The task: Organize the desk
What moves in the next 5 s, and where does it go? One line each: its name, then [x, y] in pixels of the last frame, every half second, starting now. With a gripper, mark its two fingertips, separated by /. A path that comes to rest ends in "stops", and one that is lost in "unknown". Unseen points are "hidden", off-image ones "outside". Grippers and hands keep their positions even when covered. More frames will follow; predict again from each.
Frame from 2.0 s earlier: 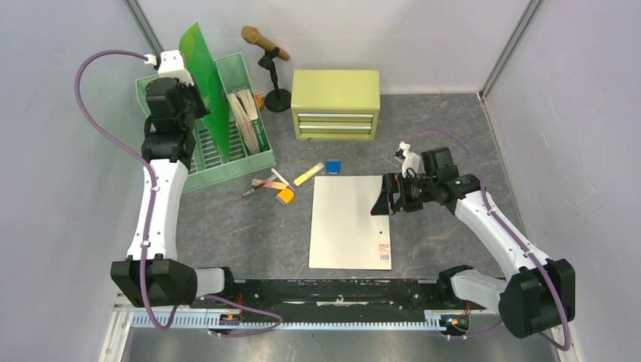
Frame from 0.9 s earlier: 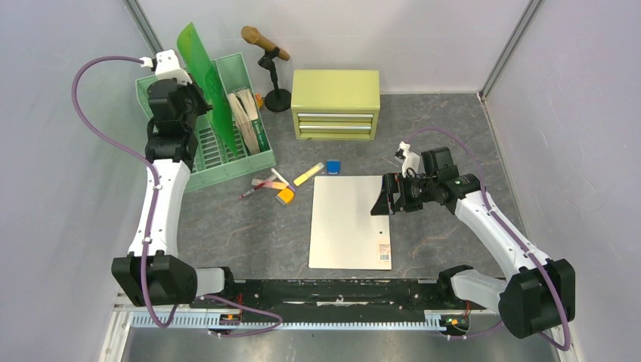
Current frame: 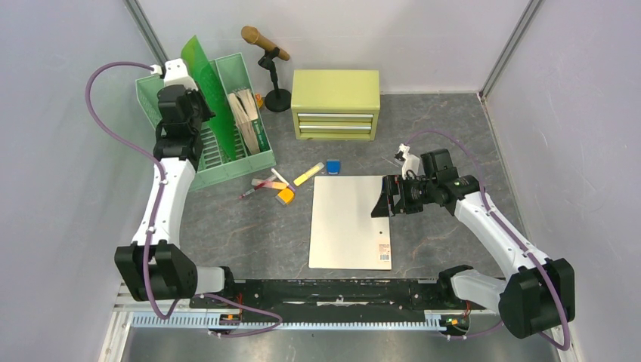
robot's left gripper: [203, 98]/[203, 98] [196, 108]/[210, 105] [180, 107]/[212, 100] [191, 125]/[221, 116] [220, 187]/[244, 175] [247, 220]/[264, 201] [276, 239]/[293, 222] [293, 238]/[311, 225] [314, 234]/[332, 226] stops
robot's right gripper: [372, 213]/[391, 211] [373, 217]/[393, 214] [374, 218]/[394, 215] [375, 223]/[395, 220] [380, 231]/[401, 227] [380, 243]/[401, 240] [374, 239]/[393, 239] [377, 235]/[398, 234] [374, 232]/[394, 230] [372, 228]/[389, 227] [371, 234]/[387, 235]

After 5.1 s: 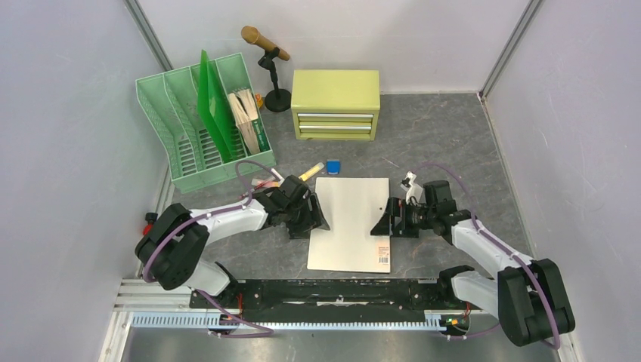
white binder with barcode: [351, 225] [343, 224] [343, 225] [345, 223] [346, 222] [347, 219] [347, 212] [345, 206] [342, 199] [335, 185] [333, 183]
robot's left gripper: [310, 236]/[329, 229] [304, 238]/[322, 232] [299, 240]/[318, 233] [308, 244]/[326, 238] [310, 245]/[328, 239] [309, 246]/[327, 240] [302, 232]/[325, 227] [288, 211]/[312, 203] [275, 200]/[291, 187] [273, 177]/[283, 167] [277, 164]/[280, 158]
robot's right gripper: [370, 232]/[386, 234] [368, 227]/[380, 231] [368, 224]/[374, 232] [365, 231]/[367, 236] [364, 233]/[368, 235] [366, 236]/[368, 237] [365, 227]/[367, 227] [364, 220]/[367, 221] [363, 214]/[365, 214] [361, 201]/[362, 200] [362, 200]/[362, 200]

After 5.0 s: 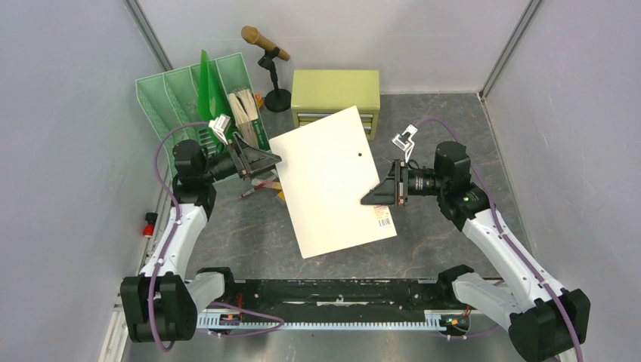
white binder with barcode: [333, 183] [332, 184] [330, 188] [330, 191] [330, 193] [324, 190] [308, 171] [287, 148] [272, 123] [248, 114] [265, 141]
robot's left gripper: [277, 163]/[280, 158] [279, 167]/[280, 165] [287, 171]/[286, 171] [290, 175]/[291, 175] [291, 175]/[291, 175] [290, 172]/[290, 172] [282, 159]/[282, 159] [263, 139]/[263, 139] [248, 113]/[249, 113] [224, 89]/[224, 89] [231, 92]/[232, 92]
robot's right gripper: [362, 200]/[362, 200] [362, 201]/[363, 200] [364, 204]/[365, 203] [364, 206]/[365, 204] [364, 206]/[366, 205] [364, 205]/[380, 201] [373, 201]/[394, 196] [376, 206]/[398, 201] [377, 212]/[398, 207] stops

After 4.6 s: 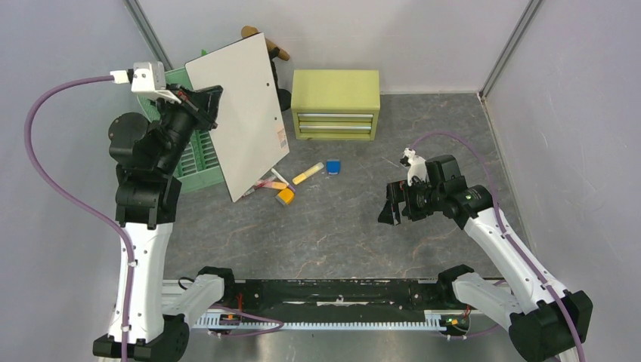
white binder with barcode: [240, 113] [274, 153] [297, 183] [304, 200] [314, 207] [326, 211] [330, 214] [329, 212] [322, 198] [298, 162] [261, 117]
robot's left gripper: [218, 85]/[219, 85] [248, 106]/[248, 106] [277, 150]/[277, 150] [279, 164]/[279, 164] [281, 177]/[281, 177] [285, 195]/[287, 196] [290, 198]/[291, 198] [293, 199]/[293, 199] [291, 187]/[291, 187] [270, 166]/[270, 166] [236, 130]/[236, 130]
robot's right gripper: [379, 218]/[401, 212] [372, 212]/[391, 206] [357, 185]/[366, 179] [344, 181]/[345, 178] [344, 180]/[345, 178] [360, 184]/[361, 182] [362, 187]/[363, 185] [360, 186]/[369, 178] [372, 172]/[391, 163] [377, 176]/[398, 167] [375, 182]/[395, 174]

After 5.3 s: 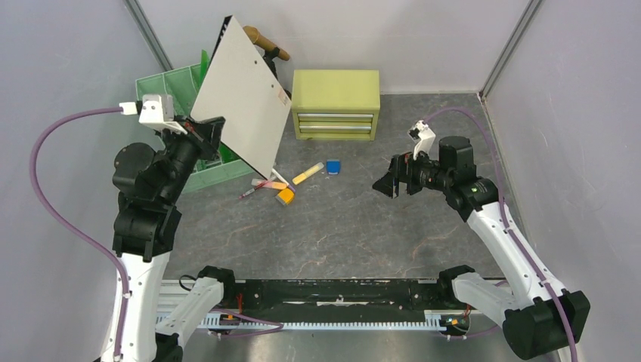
white binder with barcode: [241, 97] [207, 82] [190, 75] [190, 76] [198, 80] [203, 82] [207, 89] [211, 96] [209, 96] [211, 100] [212, 104]
robot's left gripper: [221, 116]/[221, 116] [192, 97]/[192, 97] [179, 96]/[179, 96] [179, 92]/[179, 92] [190, 90]/[190, 90] [197, 87]/[197, 87] [203, 93]/[203, 93] [208, 105]/[208, 105] [206, 102]/[206, 102] [210, 110]/[210, 110] [199, 116]/[218, 113]
robot's right gripper: [374, 185]/[394, 177] [375, 197]/[394, 190] stops

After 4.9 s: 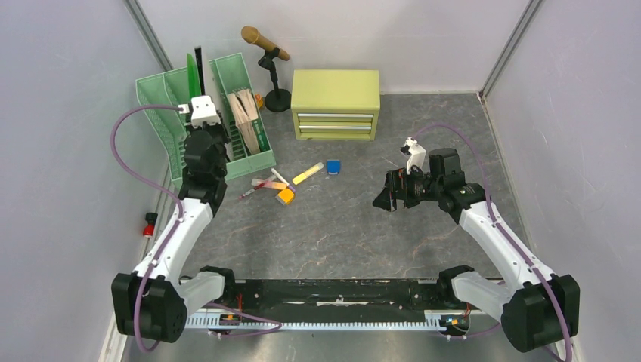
robot's left gripper: [203, 116]/[215, 114] [191, 121]/[224, 115] [217, 141]/[247, 138] [251, 214]/[271, 203] [258, 218]/[276, 205] [251, 208]/[272, 203] [240, 208]/[263, 202] stops
robot's right gripper: [374, 202]/[393, 195] [374, 202]/[393, 195] [375, 203]/[394, 196] [380, 223]/[399, 217] [377, 219]/[396, 215] [373, 216]/[391, 214] [356, 192]/[371, 193] [343, 148]/[352, 154] [363, 126]/[381, 131] [367, 125]/[390, 121] [366, 119]/[385, 115]

